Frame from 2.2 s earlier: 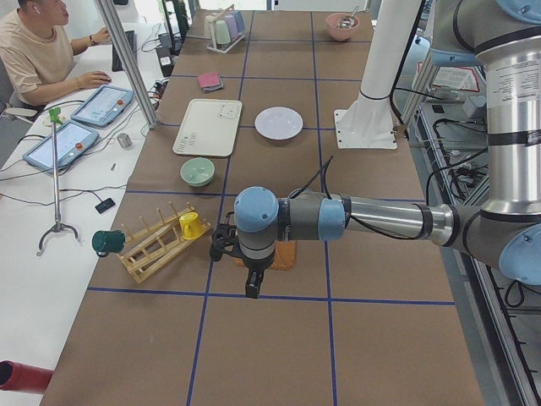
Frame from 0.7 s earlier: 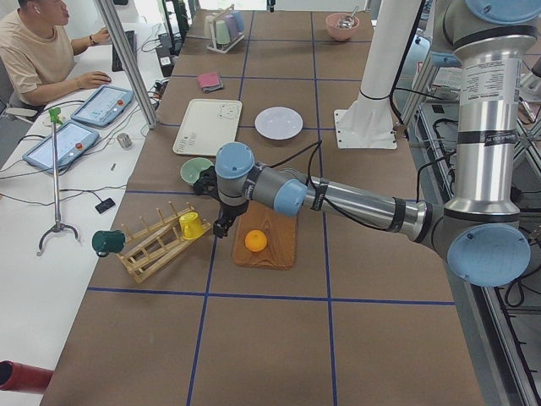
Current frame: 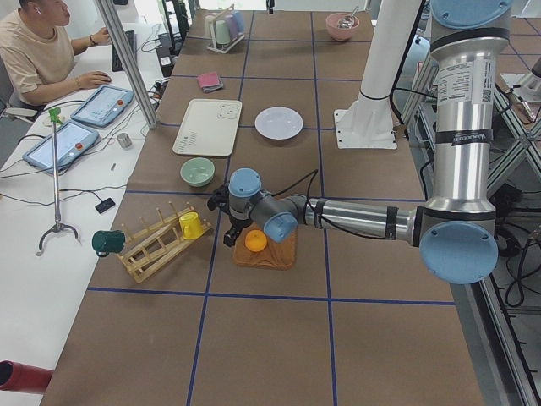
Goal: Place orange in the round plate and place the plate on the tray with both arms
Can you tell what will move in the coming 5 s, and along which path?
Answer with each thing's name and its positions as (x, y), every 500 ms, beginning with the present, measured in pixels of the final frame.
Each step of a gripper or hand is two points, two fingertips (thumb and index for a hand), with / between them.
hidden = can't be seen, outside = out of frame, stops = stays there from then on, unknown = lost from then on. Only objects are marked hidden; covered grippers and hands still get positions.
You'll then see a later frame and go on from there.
orange: (256, 241) (256, 241) (256, 241) (256, 239) (257, 231) (260, 194) (264, 153) (267, 114) (271, 118) (274, 122) (276, 124)
robot's left gripper: (233, 244)/(247, 224) (237, 245)/(251, 226) (244, 246)/(256, 227) (250, 250)/(262, 231) (252, 242)/(262, 227) (240, 201)/(248, 186) (250, 145)/(254, 133) (268, 122)/(269, 112) (274, 127)/(275, 117) (276, 125)/(278, 113) (271, 123)/(277, 110)

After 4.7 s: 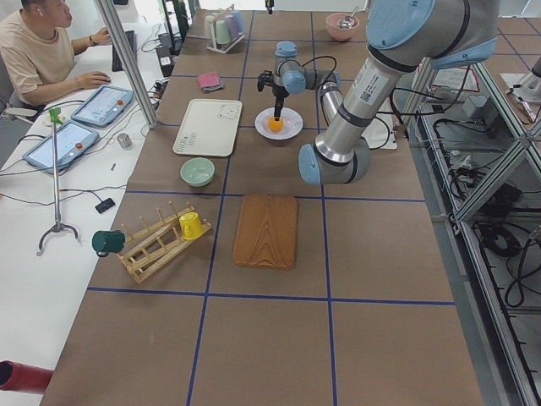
robot's left gripper: (276, 121)/(280, 109) (261, 134)/(270, 121) (230, 180)/(246, 166) (223, 251)/(242, 229) (234, 285)/(246, 255) (247, 292)/(254, 260) stops
robot's right gripper: (273, 14)/(270, 8) (272, 16)/(268, 12) (268, 22)/(264, 18) (265, 37)/(264, 33) (269, 56)/(272, 55) (284, 80)/(289, 80) (288, 101)/(296, 102) (287, 111)/(294, 110) (286, 115)/(292, 115) (285, 116)/(288, 116) (282, 113)/(284, 113)

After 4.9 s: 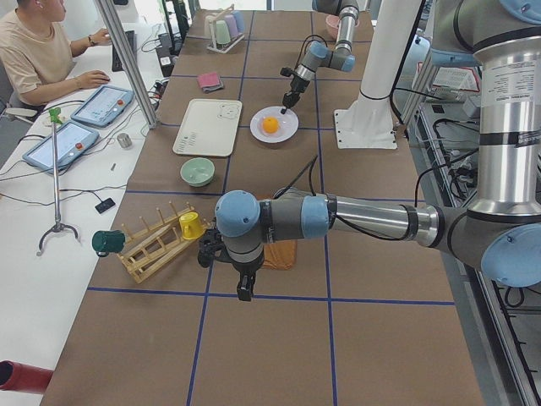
orange: (270, 125) (259, 123) (249, 121) (238, 119) (223, 120) (208, 122) (200, 123) stops
white round plate: (274, 124) (264, 120) (254, 117) (244, 113) (229, 116) (214, 119) (206, 121) stops
human hand on the right: (108, 42)/(115, 36) (108, 43)/(115, 37) (108, 43)/(115, 37) (108, 43)/(115, 38) (109, 43)/(116, 39) (109, 44)/(116, 40) (110, 45)/(117, 42) (111, 48)/(119, 45) (112, 51)/(121, 49) (110, 46)/(118, 43) (108, 40)/(115, 37)
robot's left gripper: (249, 294)/(255, 262) (249, 293)/(255, 261) (249, 292)/(255, 260) (248, 290)/(255, 258) (248, 289)/(255, 257) (248, 288)/(254, 257) (249, 289)/(254, 257) (249, 286)/(250, 254) (241, 287)/(245, 255) stops
robot's right gripper: (283, 114)/(285, 114) (280, 108)/(281, 109) (275, 99)/(275, 99) (255, 99)/(255, 100) (223, 106)/(224, 107) (219, 106)/(221, 108) (233, 98)/(241, 99) (236, 72)/(240, 66) (242, 40)/(240, 33) (260, 20)/(255, 12) (281, 8)/(275, 1)

